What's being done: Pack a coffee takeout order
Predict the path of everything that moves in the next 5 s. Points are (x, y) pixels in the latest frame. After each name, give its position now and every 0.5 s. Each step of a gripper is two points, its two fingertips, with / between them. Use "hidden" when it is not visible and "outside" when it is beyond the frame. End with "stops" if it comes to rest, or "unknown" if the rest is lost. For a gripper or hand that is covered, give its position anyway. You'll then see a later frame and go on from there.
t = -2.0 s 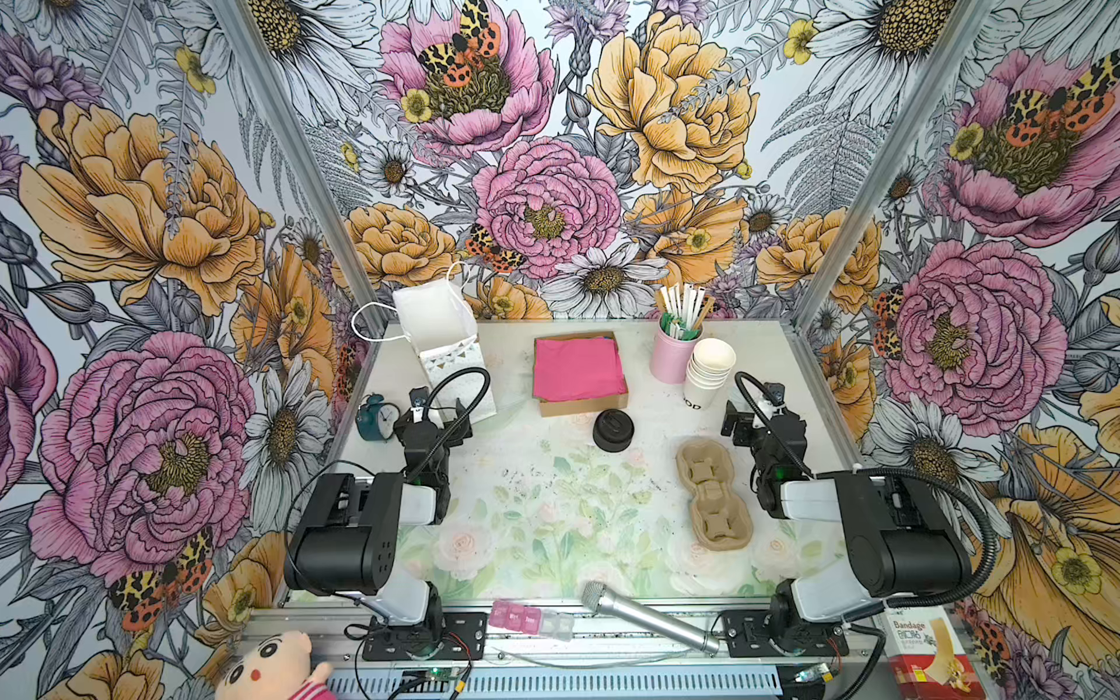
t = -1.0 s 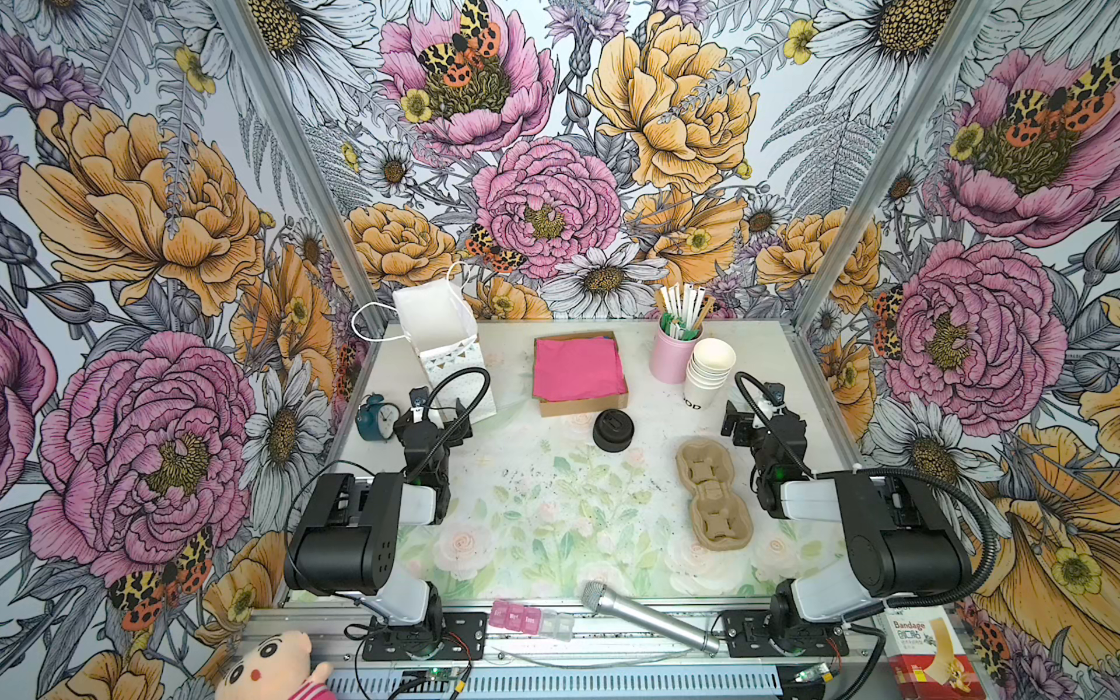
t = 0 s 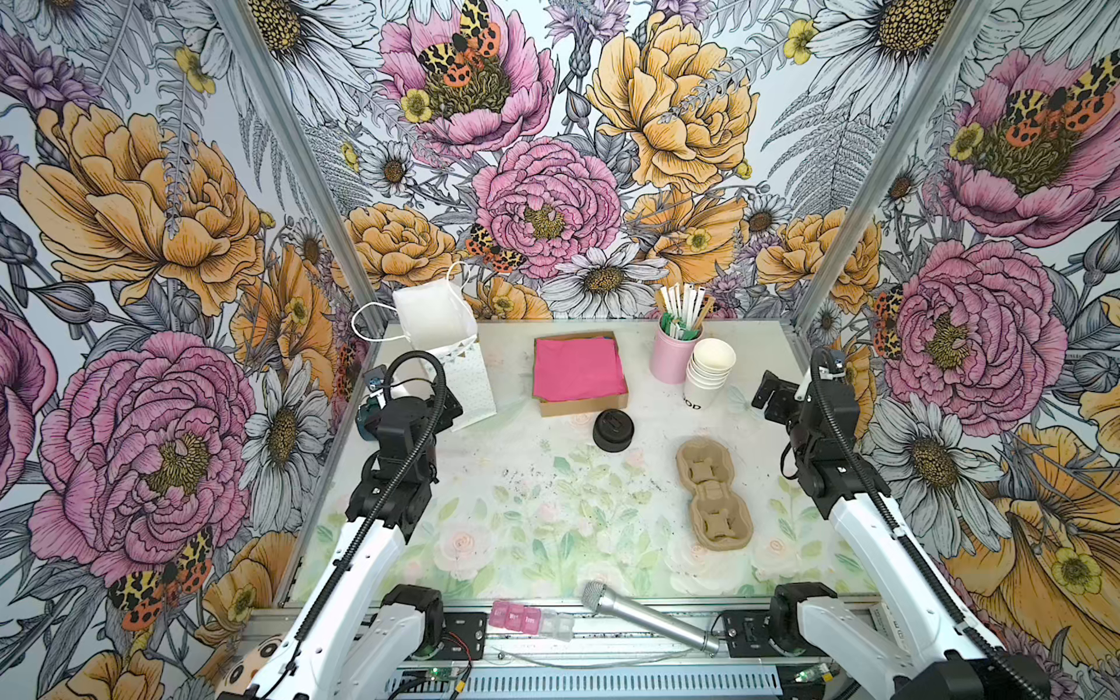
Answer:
stack of white paper cups: (707, 376) (707, 376) (707, 376) (707, 376) (707, 376) (707, 376) (706, 375) (705, 373) (703, 373) (696, 387) (689, 394)
left gripper: (437, 394)/(459, 406) (429, 392)/(443, 420) (557, 399)/(551, 427) (612, 401)/(607, 425) (635, 405)/(628, 433) (637, 406)/(630, 434) (637, 406)/(630, 434) (637, 406)/(630, 434) (640, 398)/(633, 422) (651, 374)/(645, 390) (664, 374)/(663, 387)
right gripper: (753, 404)/(768, 376) (747, 389)/(754, 362) (740, 352)/(740, 334) (729, 361)/(737, 342) (728, 356)/(735, 345) (727, 354)/(734, 350) (725, 352)/(732, 355) (725, 350)/(732, 356) (724, 351)/(731, 356) (717, 363)/(724, 368) (710, 365)/(717, 371)

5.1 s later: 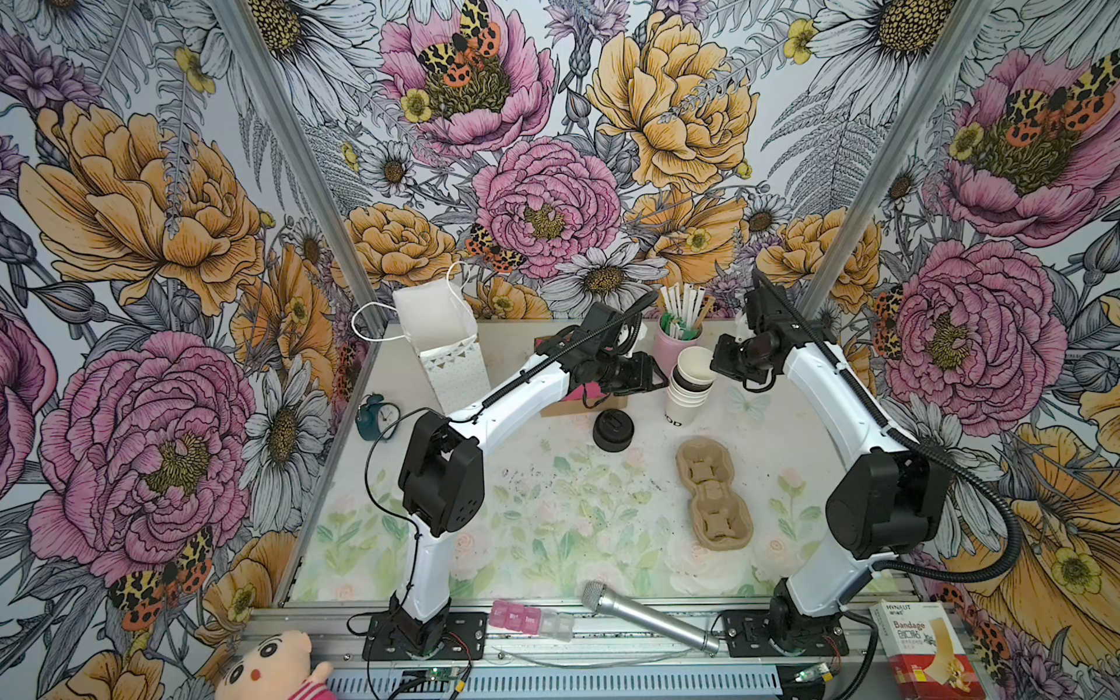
paper cup with dark sleeve: (693, 374) (703, 345) (667, 355) (608, 385) (553, 433) (546, 461) (551, 480) stops
left gripper: (667, 374)/(667, 387) (631, 349)/(632, 363) (594, 345)/(592, 363) (561, 354)/(556, 374) (520, 363)/(515, 386) (512, 375)/(504, 399) (514, 388)/(505, 412) (517, 391)/(509, 414) (523, 395)/(514, 418) (531, 402)/(521, 426) (538, 407)/(526, 432)
right gripper: (709, 366)/(716, 371) (722, 347)/(729, 352) (687, 355)/(694, 360) (626, 377)/(633, 384) (569, 419)/(576, 427) (558, 450)/(566, 456) (562, 470)/(571, 477) (562, 468)/(572, 479) (571, 453)/(585, 473) (594, 428)/(608, 448) (598, 422)/(614, 441)

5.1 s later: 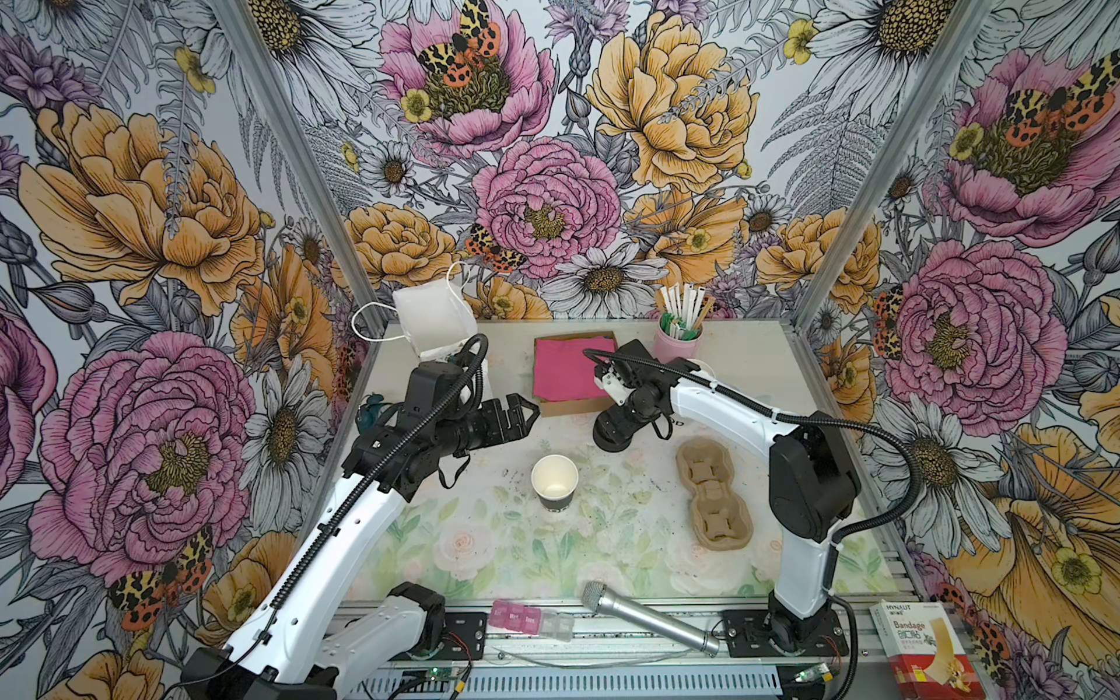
black plastic cup lid: (613, 427) (613, 427) (612, 427) (611, 427) (611, 422) (609, 413) (598, 404) (573, 429) (565, 448) (558, 467) (555, 475)
left gripper: (539, 408)/(527, 432) (543, 409)/(530, 432) (541, 409)/(530, 430) (541, 409)/(530, 430) (539, 408)/(529, 429) (537, 407)/(527, 427) (525, 401)/(516, 421) (511, 400)/(498, 421) (513, 414)/(494, 437) (514, 428)/(491, 454) (516, 436)/(490, 462)
right gripper: (599, 422)/(614, 441) (597, 418)/(616, 437) (597, 420)/(616, 437) (599, 420)/(616, 437) (599, 415)/(616, 433) (597, 406)/(615, 423) (588, 395)/(605, 415) (564, 419)/(581, 440) (557, 437)/(574, 459) (549, 456)/(567, 479) (546, 464)/(563, 486)

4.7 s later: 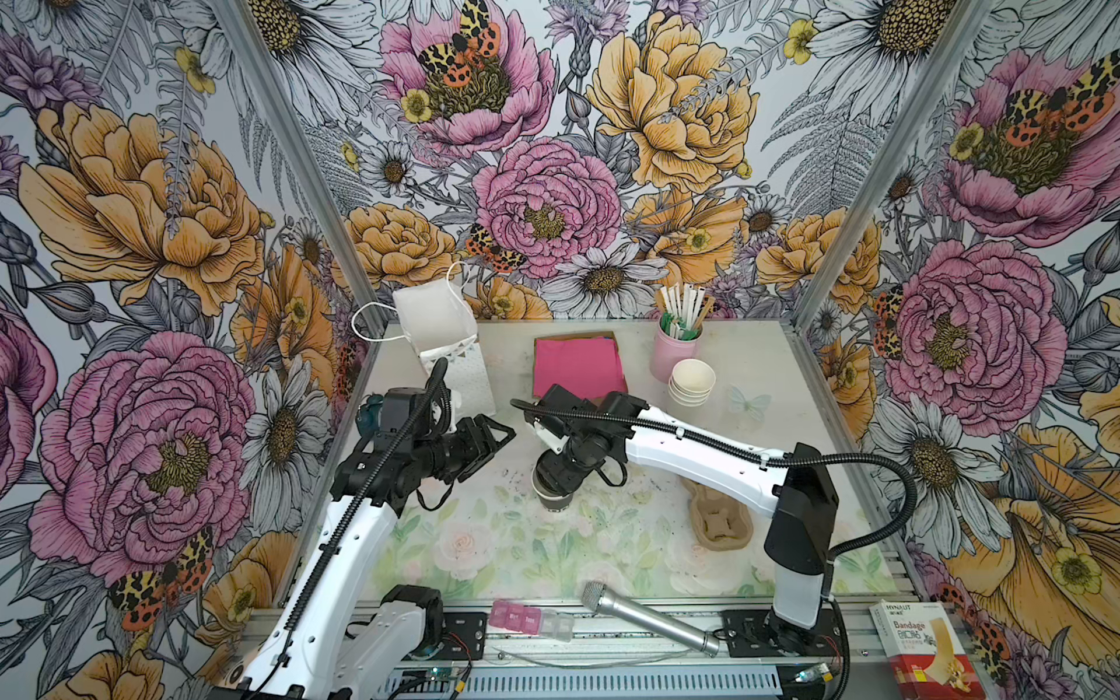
left gripper: (515, 430)/(490, 457) (516, 439)/(490, 466) (518, 443)/(492, 469) (518, 449)/(493, 473) stops

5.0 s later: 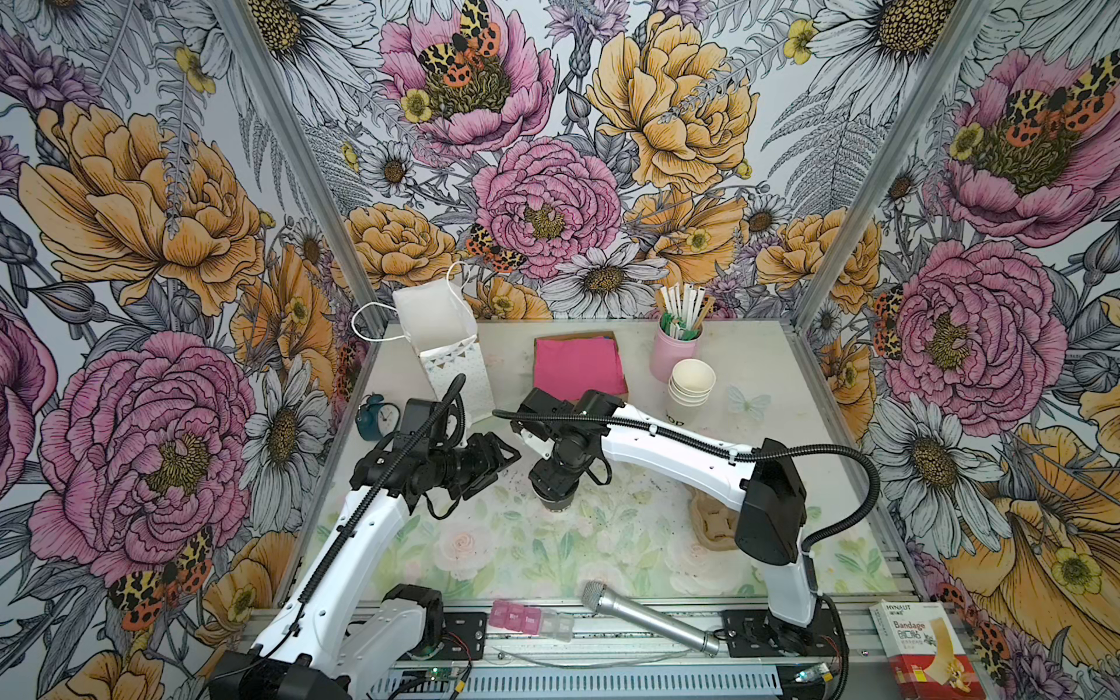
left gripper: (521, 455)/(495, 480) (523, 455)/(497, 480) (529, 453)/(502, 478) (536, 453)/(511, 476) (542, 459)/(520, 481) (544, 463)/(525, 485) (545, 464)/(531, 485) (548, 464)/(535, 484) (550, 463)/(537, 482) stops
right gripper: (535, 471)/(558, 492) (530, 473)/(558, 495) (530, 457)/(558, 481) (556, 438)/(573, 464) (569, 436)/(581, 462) (567, 443)/(580, 470) (565, 452)/(577, 478) (563, 456)/(575, 483) stops

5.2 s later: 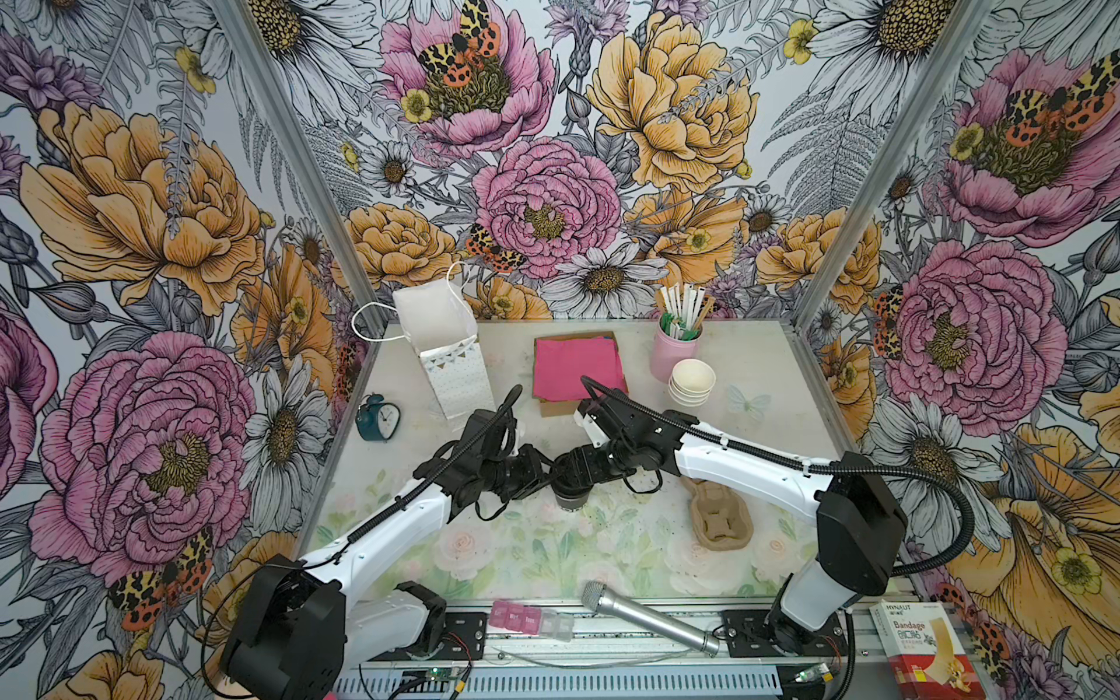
left gripper: (558, 466)/(546, 485) (560, 445)/(541, 464) (561, 433)/(537, 452) (561, 436)/(537, 455) (563, 440)/(540, 459) (561, 450)/(543, 468) (559, 460)/(546, 477) (559, 461)/(546, 480) (558, 448)/(541, 466) (558, 433)/(540, 449) (570, 443)/(557, 462)
right gripper: (562, 460)/(574, 486) (564, 457)/(576, 485) (566, 454)/(578, 483) (572, 449)/(583, 477) (580, 443)/(590, 472) (583, 441)/(591, 470) (581, 438)/(588, 467) (571, 433)/(580, 460) (571, 429)/(581, 453) (582, 437)/(592, 458) (580, 453)/(590, 478)

